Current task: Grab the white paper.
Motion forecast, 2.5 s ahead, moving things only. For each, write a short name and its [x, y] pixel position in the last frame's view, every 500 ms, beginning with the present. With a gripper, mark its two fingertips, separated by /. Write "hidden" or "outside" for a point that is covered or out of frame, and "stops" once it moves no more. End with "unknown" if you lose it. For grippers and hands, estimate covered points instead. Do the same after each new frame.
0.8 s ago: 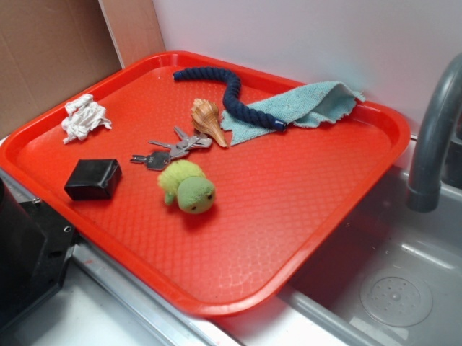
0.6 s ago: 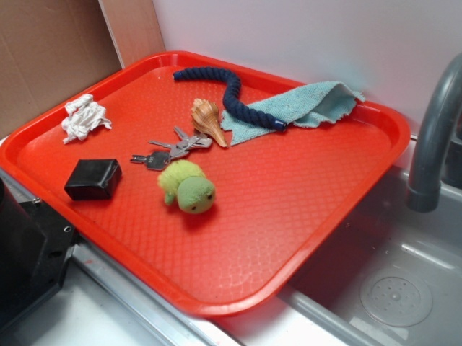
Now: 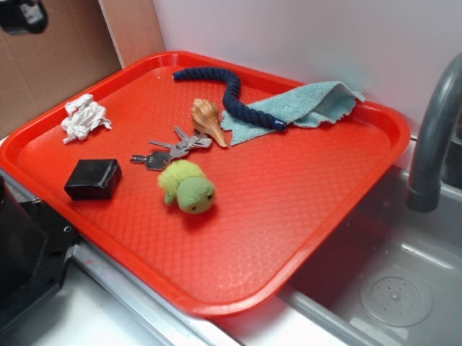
crumpled white paper: [84, 118] [84, 118] [84, 117] [84, 117] [81, 110] [71, 93]
robot's right gripper: outside/[36, 33] [19, 81]/[73, 71] [20, 81]/[75, 71] [58, 108]/[107, 99] [76, 119]/[117, 113] [79, 110]/[100, 107]

